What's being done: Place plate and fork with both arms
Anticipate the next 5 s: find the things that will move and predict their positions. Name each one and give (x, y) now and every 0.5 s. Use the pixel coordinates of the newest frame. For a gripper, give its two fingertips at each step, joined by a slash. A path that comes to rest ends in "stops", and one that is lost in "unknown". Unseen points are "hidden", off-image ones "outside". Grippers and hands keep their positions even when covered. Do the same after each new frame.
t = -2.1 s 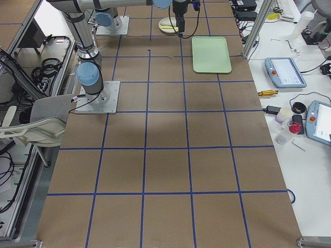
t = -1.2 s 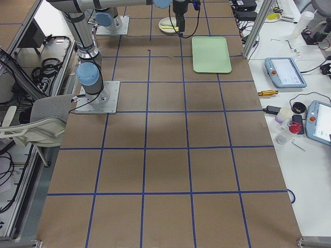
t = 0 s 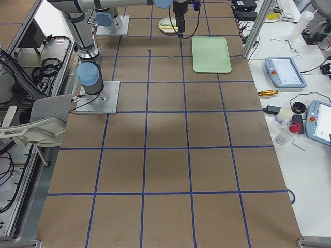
white round plate: (171, 25) (171, 25) (171, 25) (171, 25) (172, 25) (173, 26) (178, 28) (192, 35) (206, 42) (211, 50) (211, 51)
yellow plastic fork: (171, 27) (171, 27) (171, 27) (171, 27) (172, 28) (173, 29) (178, 31) (192, 38) (207, 45) (211, 53) (212, 54)
robot's left gripper: outside outside outside/(176, 5) (168, 9)/(169, 15) (167, 15)/(168, 20) (168, 18)/(168, 19) (177, 17)/(177, 18) (195, 22)/(195, 22) (204, 36)/(204, 36) (206, 42)/(207, 42) (204, 33)/(206, 35)

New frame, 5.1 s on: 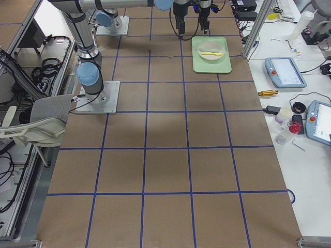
robot's left gripper: (203, 31)/(205, 33) (188, 5)/(191, 11) outside/(175, 3) stops
robot's right gripper: (178, 29)/(181, 39) (178, 29)/(181, 38) (180, 30)/(182, 39) (193, 34)/(196, 43) (206, 42)/(209, 50) (210, 47)/(210, 55) (211, 49)/(210, 57) (207, 52)/(206, 59) (206, 54)/(205, 58) (207, 52)/(206, 55) (207, 50)/(207, 53)

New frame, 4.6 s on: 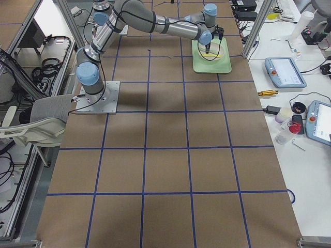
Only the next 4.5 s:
yellow plastic fork: (212, 55) (212, 55) (212, 55) (212, 55) (212, 55) (214, 56) (215, 59) (211, 65) stops
robot's right gripper: (207, 51)/(207, 53) (207, 51)/(207, 54) (207, 52)/(207, 58) (206, 53)/(206, 58) (206, 54)/(206, 57) (210, 51)/(210, 54) (209, 62)/(210, 64) (206, 64)/(207, 67) (205, 52)/(207, 60) (198, 35)/(199, 45)

